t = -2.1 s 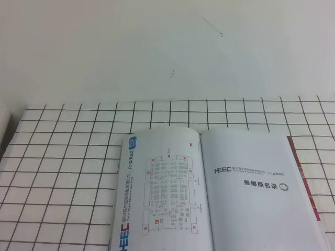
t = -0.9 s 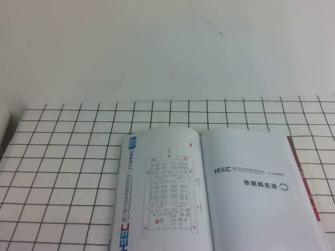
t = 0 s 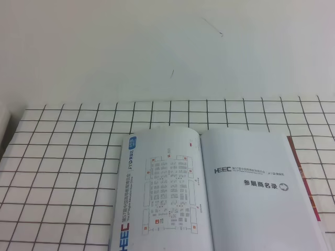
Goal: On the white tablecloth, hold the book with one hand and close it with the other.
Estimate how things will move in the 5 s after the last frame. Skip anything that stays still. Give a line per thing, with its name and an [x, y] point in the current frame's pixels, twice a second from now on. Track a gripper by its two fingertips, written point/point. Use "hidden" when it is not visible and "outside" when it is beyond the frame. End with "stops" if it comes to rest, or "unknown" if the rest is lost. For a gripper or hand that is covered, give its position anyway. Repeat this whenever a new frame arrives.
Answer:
HEEC show catalogue book: [214, 193] [214, 193] [214, 193] [214, 193] [214, 193] [214, 193] [214, 193] [214, 193] [216, 190] [246, 185] [255, 181]
left gripper: outside outside outside outside [33, 214]/[33, 220] [65, 205]/[65, 211] [97, 202]/[98, 208] [115, 218]/[116, 224] [123, 218]/[123, 224] [179, 189]/[179, 195] [170, 156]/[169, 163]
right gripper: outside outside outside outside outside [308, 155]/[310, 163] [234, 178]/[238, 186] [226, 195]/[230, 201] [226, 200]/[229, 207] [225, 201]/[229, 207] [241, 164]/[245, 171]

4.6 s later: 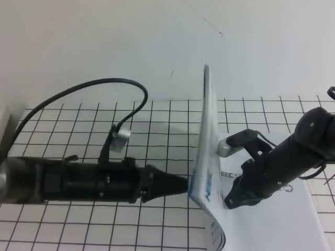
HEEC show catalogue book: [252, 184] [256, 181] [261, 185] [263, 192] stops
left gripper: [191, 183]/[191, 188] [164, 149]/[164, 157] [130, 136]/[129, 146] outside outside outside outside outside outside outside outside
right gripper: [225, 201]/[229, 207] [245, 155]/[249, 162] [284, 111]/[287, 119] outside outside outside outside outside outside outside outside

